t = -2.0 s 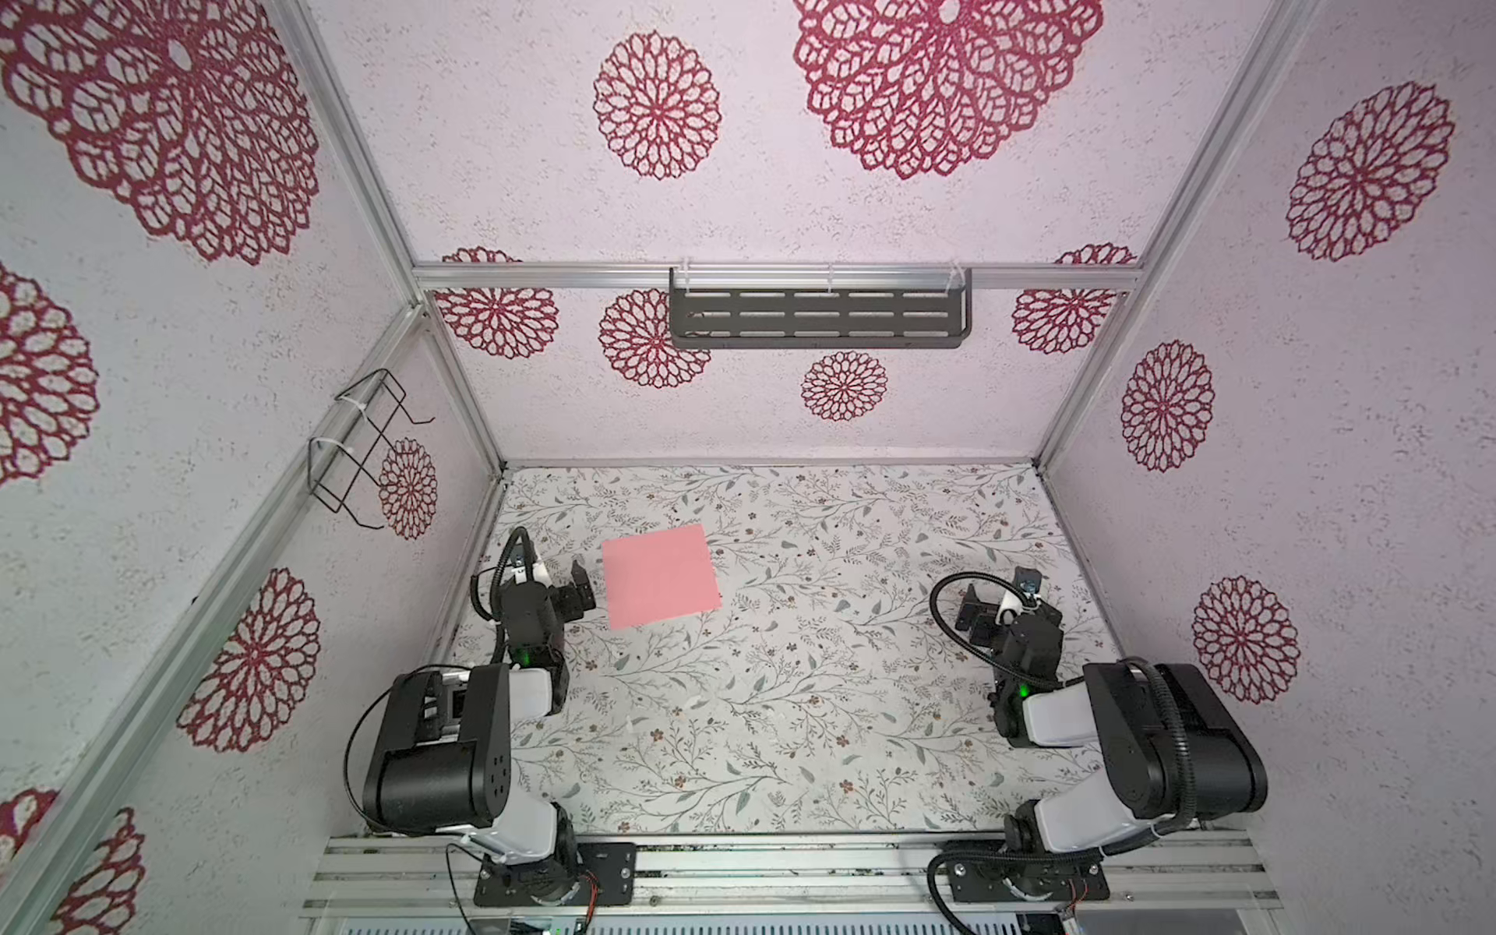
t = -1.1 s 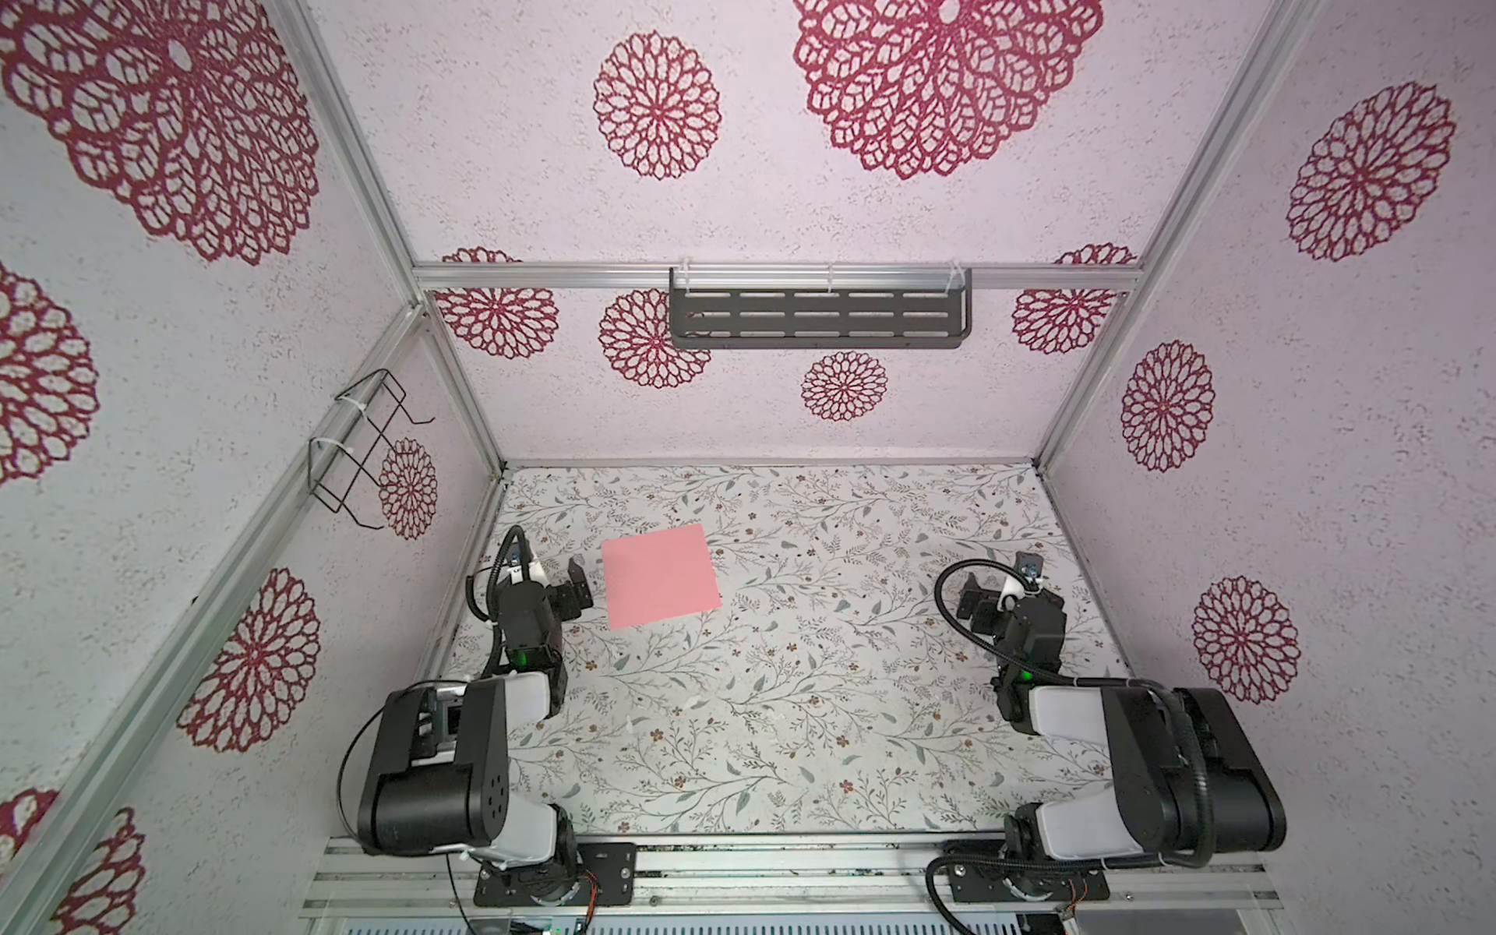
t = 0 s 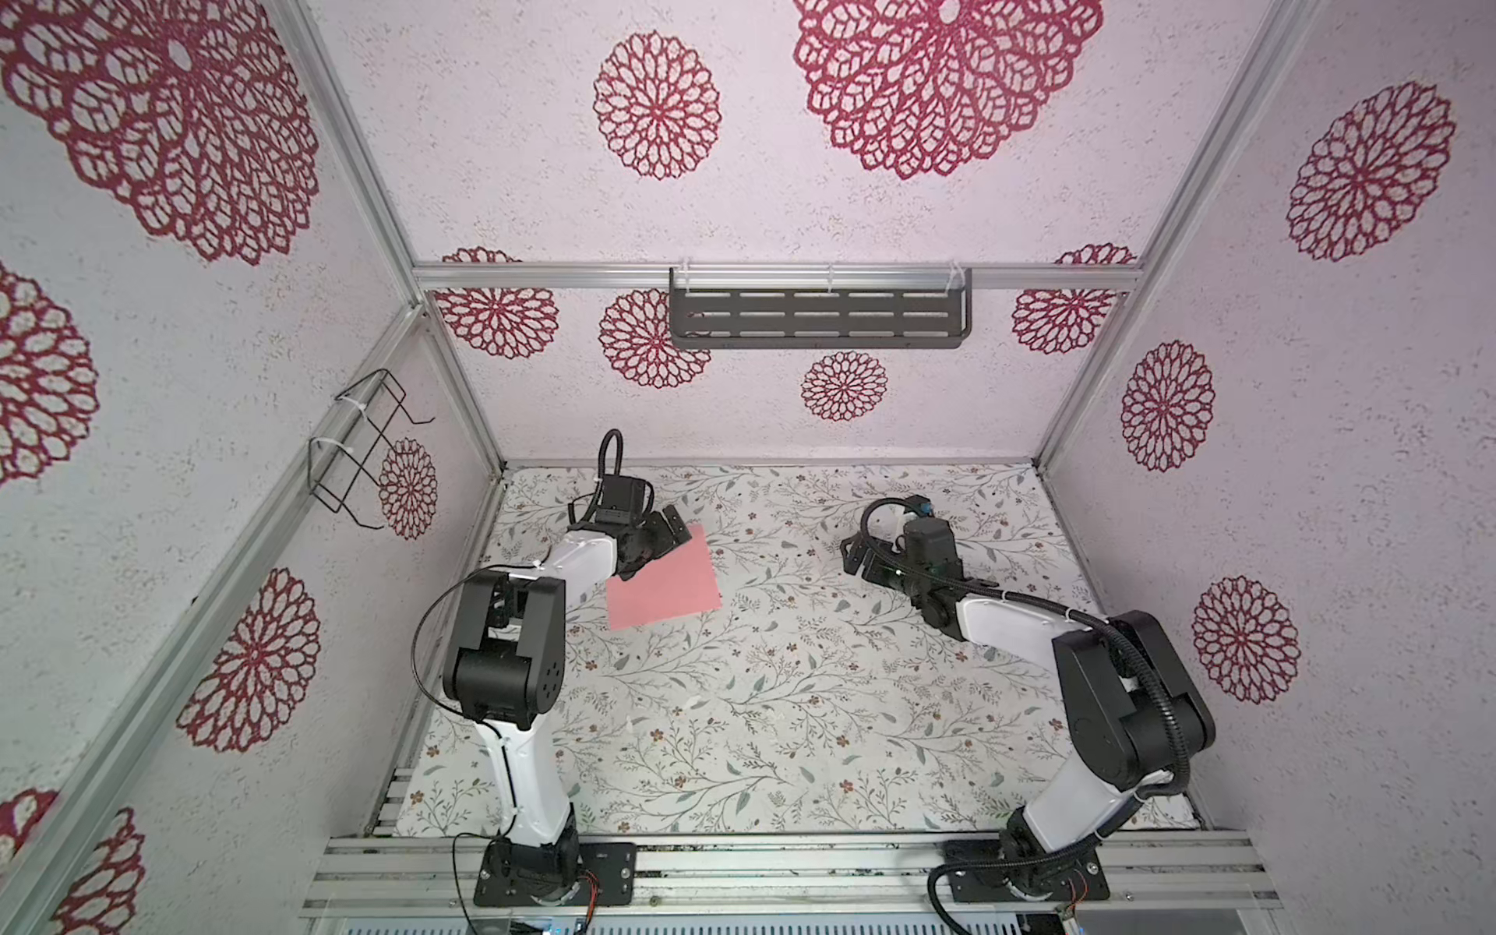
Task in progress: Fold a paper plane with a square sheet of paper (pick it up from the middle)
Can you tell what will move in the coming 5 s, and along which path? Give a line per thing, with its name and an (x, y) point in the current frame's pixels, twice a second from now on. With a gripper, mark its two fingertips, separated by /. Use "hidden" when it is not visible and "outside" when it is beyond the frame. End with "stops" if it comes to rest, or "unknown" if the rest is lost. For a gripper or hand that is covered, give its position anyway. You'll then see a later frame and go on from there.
pink square sheet of paper: (659, 575) (666, 582) (729, 638) (729, 640) (729, 640) (728, 639) (726, 634) (731, 627) (731, 615) (702, 606) (696, 601)
robot's left gripper: (643, 557)/(684, 529) (656, 589)/(697, 563) (717, 650)/(762, 627) (694, 638)/(737, 611) (688, 654)/(731, 624) (688, 655)/(729, 621) (694, 651)/(729, 621) (719, 623)/(734, 611) (720, 610)/(740, 595) (676, 615)/(712, 591) (664, 622)/(700, 593)
robot's right gripper: (843, 544)/(887, 558) (832, 548)/(875, 563) (815, 556)/(853, 571) (761, 604)/(781, 609) (758, 620)/(777, 625) (752, 622)/(768, 626) (732, 629)/(747, 633) (763, 610)/(782, 619) (780, 591)/(799, 602) (746, 586)/(764, 591) (723, 578)/(739, 583)

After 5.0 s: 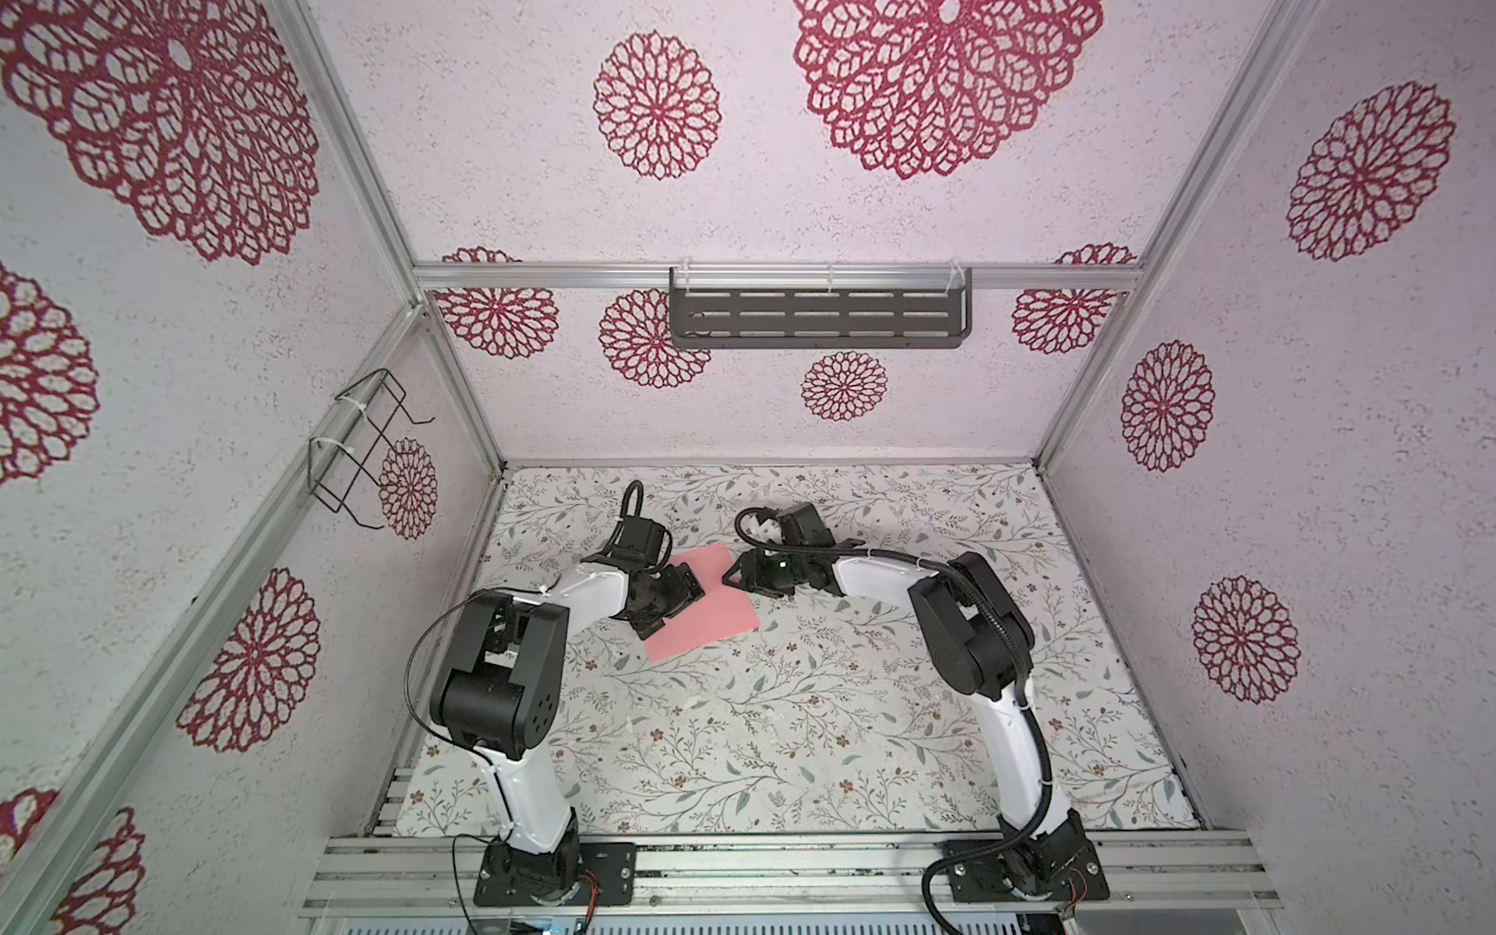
pink square sheet of paper: (697, 601) (693, 601) (688, 598) (698, 587) (720, 573) (730, 574) (733, 583) (740, 607) (726, 616) (719, 619) (714, 619)
robot's left gripper: (664, 622)/(700, 594) (665, 623)/(697, 588) (675, 615)/(697, 587) (685, 613)/(694, 603) (721, 585)/(726, 577) (727, 584)/(732, 577) (727, 601)/(732, 594) (727, 629)/(742, 612) (689, 629)/(720, 607) (680, 636)/(708, 618) (686, 635)/(708, 623)
robot's right gripper: (723, 579)/(739, 583) (720, 582)/(736, 585) (699, 596)/(713, 599) (723, 593)/(737, 599) (743, 558)/(759, 571) (739, 555)/(752, 566) (749, 562)/(754, 566) (762, 589)/(764, 590) (737, 591)/(739, 593) (728, 594)/(731, 595) (722, 595)/(726, 596)

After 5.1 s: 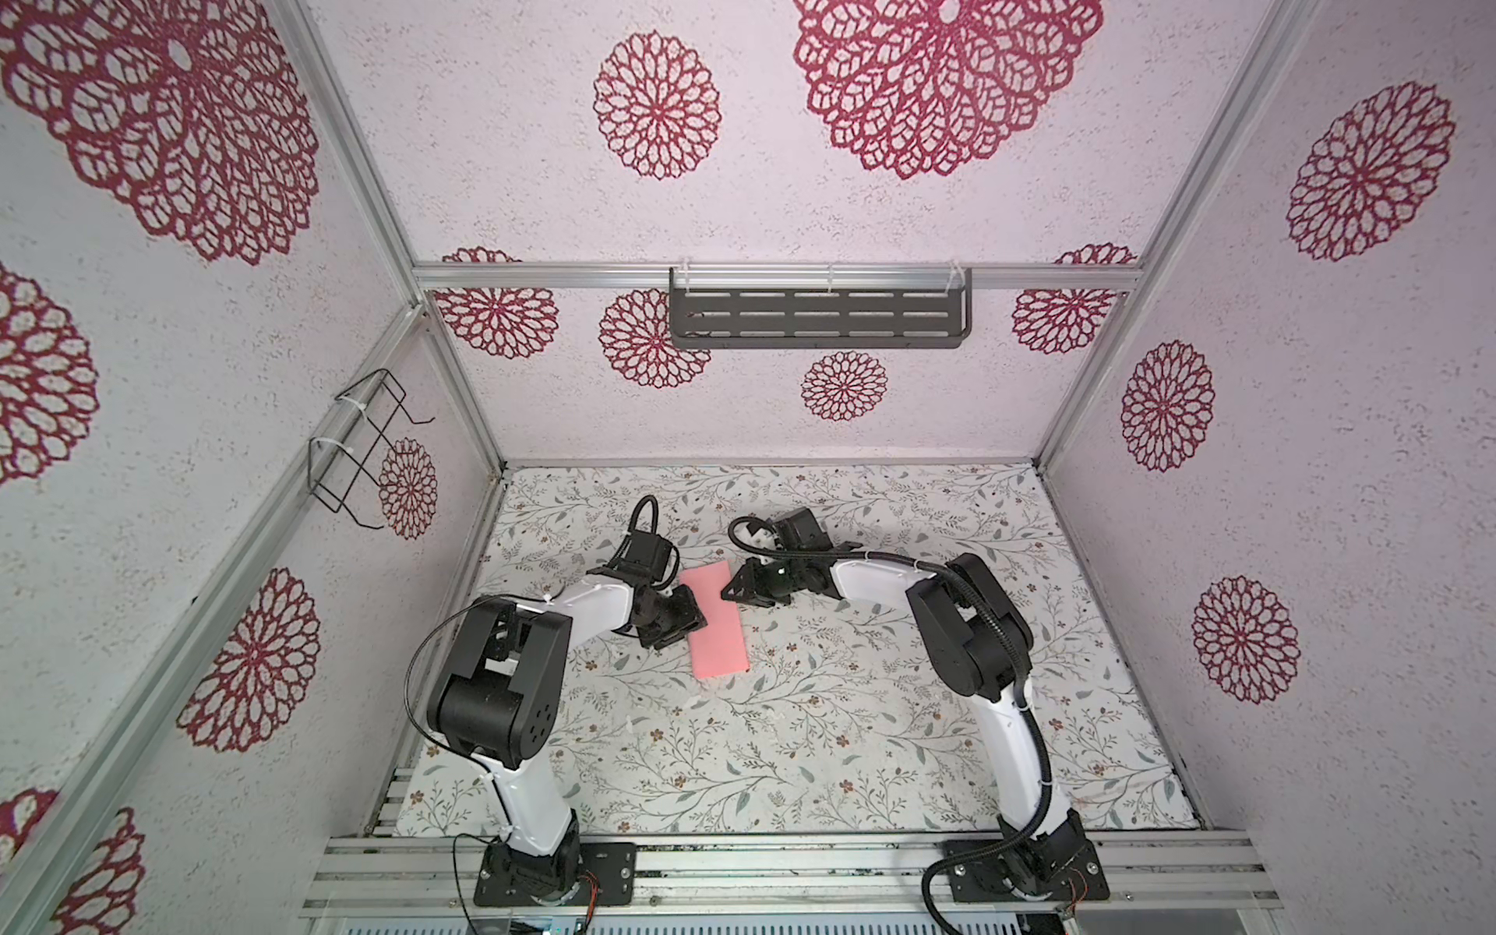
robot's left gripper: (685, 635)/(706, 624) (683, 634)/(703, 624) (683, 639)/(704, 630) (684, 642)/(705, 635) (683, 642)/(705, 635) (685, 641)/(706, 635) (685, 641)/(706, 635) (685, 642)/(706, 635) (686, 641)/(707, 635) (678, 640)/(707, 629) (707, 609)/(715, 602)
robot's right gripper: (721, 595)/(727, 597) (729, 591)/(747, 595) (751, 585)/(774, 590) (755, 582)/(777, 589) (750, 587)/(771, 595) (741, 594)/(760, 601) (731, 601)/(739, 604) (725, 619)/(730, 620) stops

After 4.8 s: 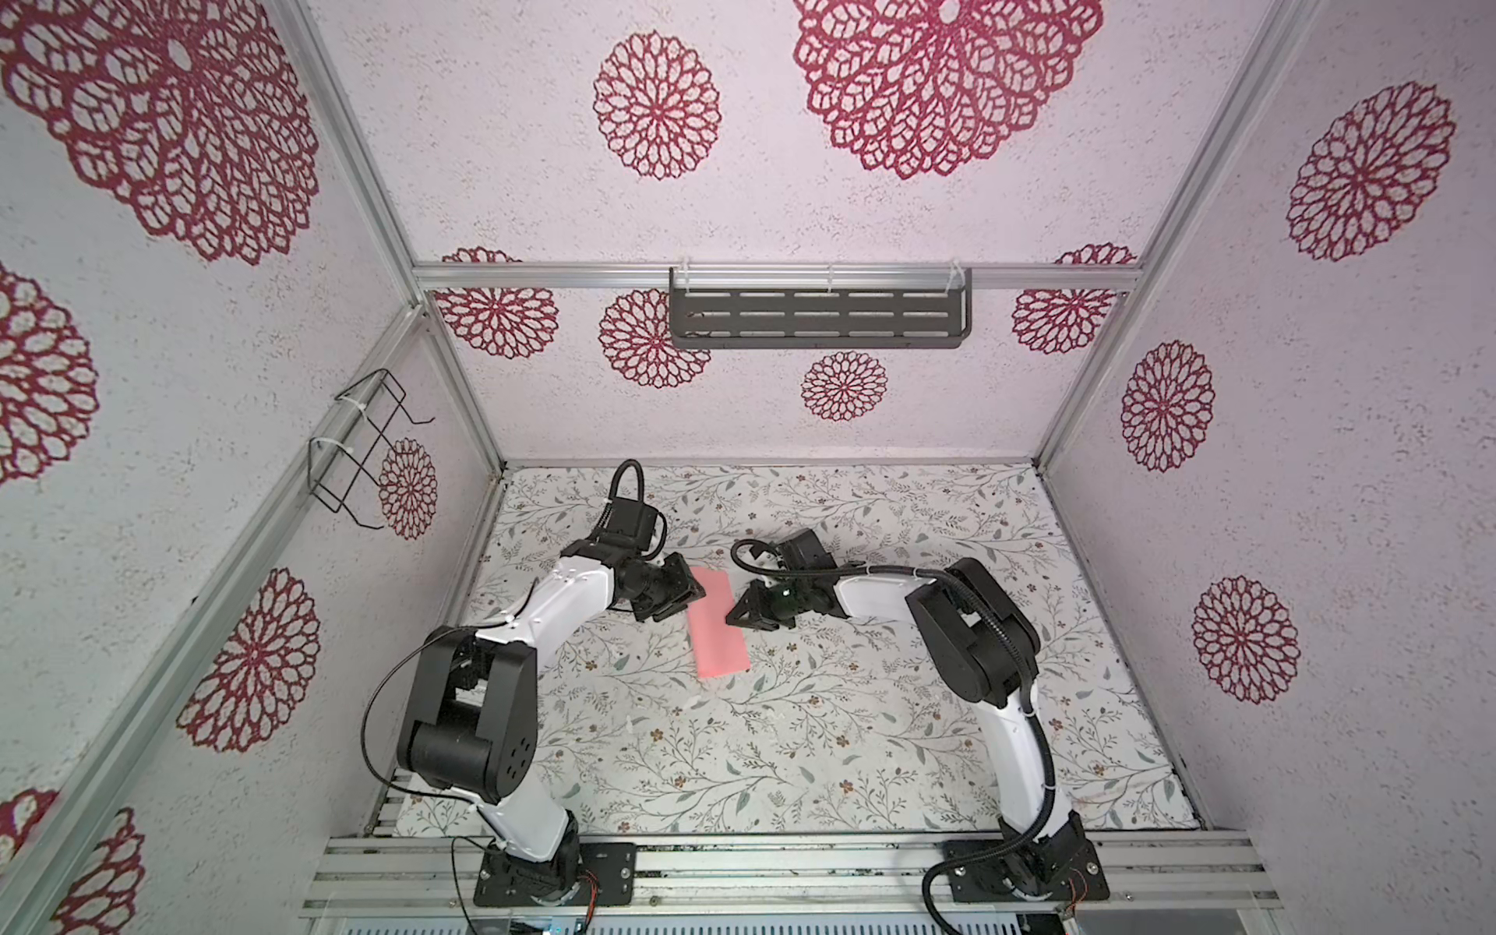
robot's left gripper: (690, 605)/(706, 594) (707, 626)/(711, 623) (690, 641)/(695, 638) (688, 607)/(689, 606) (684, 617)/(685, 616) (674, 601)/(675, 599) (687, 595)/(689, 594) (677, 594)/(679, 593) (684, 585)/(686, 583) (701, 653)/(703, 651) (689, 671)/(692, 669)

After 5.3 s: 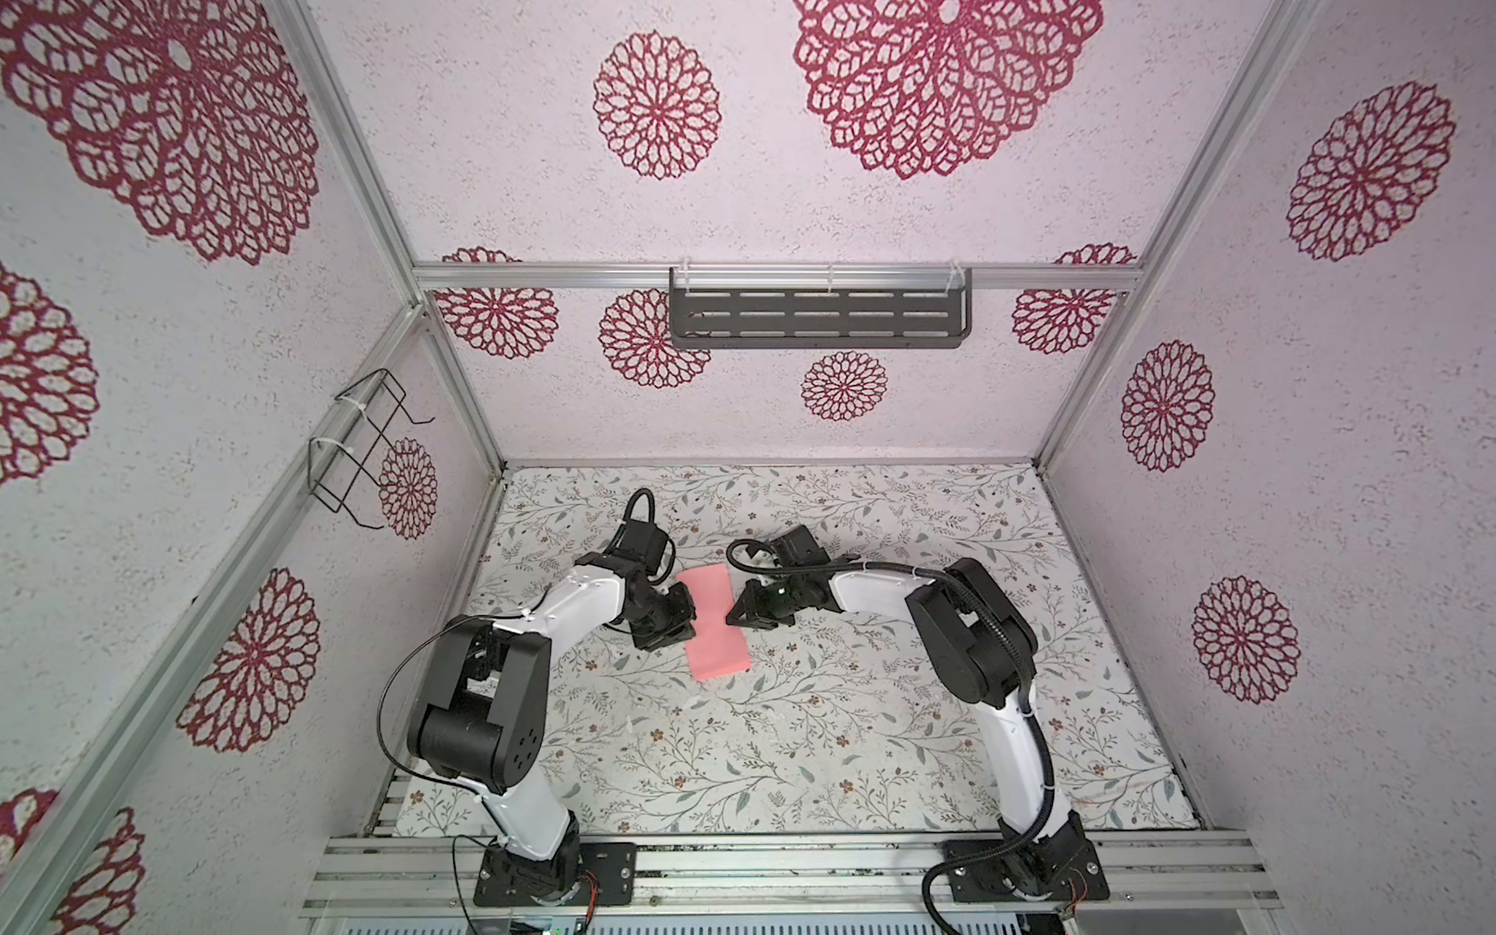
pink square sheet of paper: (713, 622) (713, 622) (713, 622) (713, 622) (716, 619) (723, 614) (739, 604) stops
robot's left gripper: (693, 636)/(696, 634) (692, 654)/(695, 652) (697, 656)/(700, 655) (692, 678)/(694, 677) (675, 662)/(692, 653) (697, 661)/(715, 648) (737, 647)/(760, 632) (731, 597)/(741, 589) (739, 603)/(748, 598) (740, 606)/(745, 603) (736, 614)/(741, 611)
robot's right gripper: (730, 624)/(735, 625) (730, 624)/(735, 625) (730, 624)/(735, 625) (730, 624)/(735, 625) (729, 622)/(734, 623) (736, 604)/(747, 606) (786, 581)/(797, 584) (787, 564)/(798, 566) (755, 610)/(761, 612) (743, 617)/(747, 618) (748, 626)/(751, 627)

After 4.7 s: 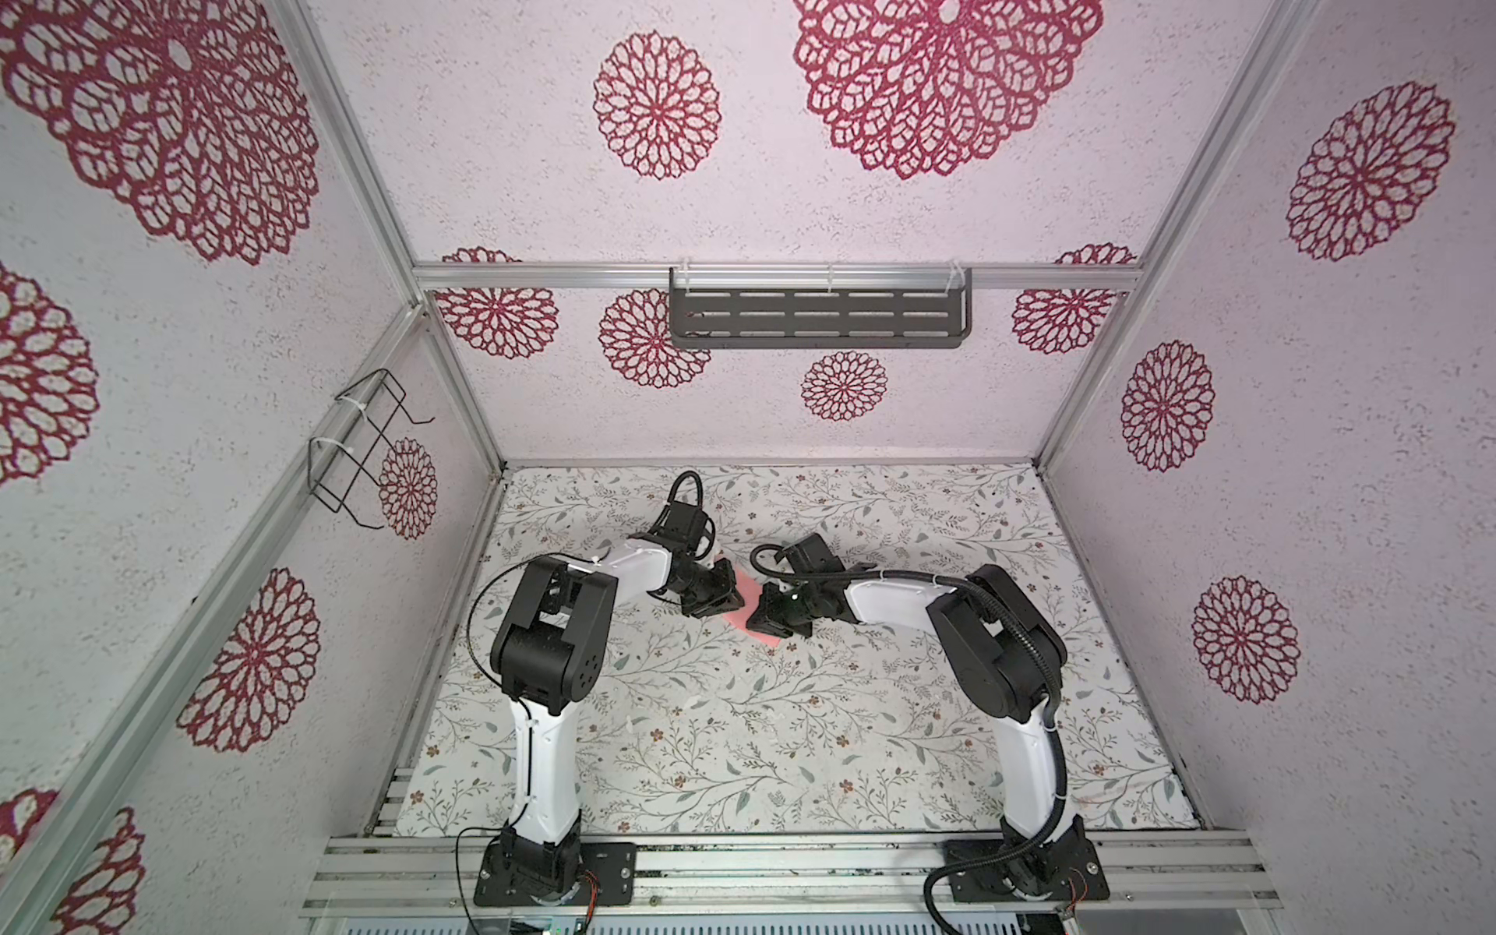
robot's left gripper: (740, 606)/(745, 604) (732, 617)/(737, 615) (712, 616)/(720, 613) (688, 601)/(696, 599) (656, 596)/(666, 595) (678, 608)/(700, 594) (693, 615)/(716, 598) (714, 599)/(738, 581) stops
robot's right gripper: (746, 625)/(750, 627) (748, 626)/(752, 628) (749, 626)/(753, 628) (750, 627)/(754, 629) (747, 623)/(755, 625) (772, 563)/(791, 569) (776, 584)/(797, 587) (782, 623)/(798, 627) (784, 617)/(796, 624) (789, 622)/(803, 630) (783, 622)/(790, 627)

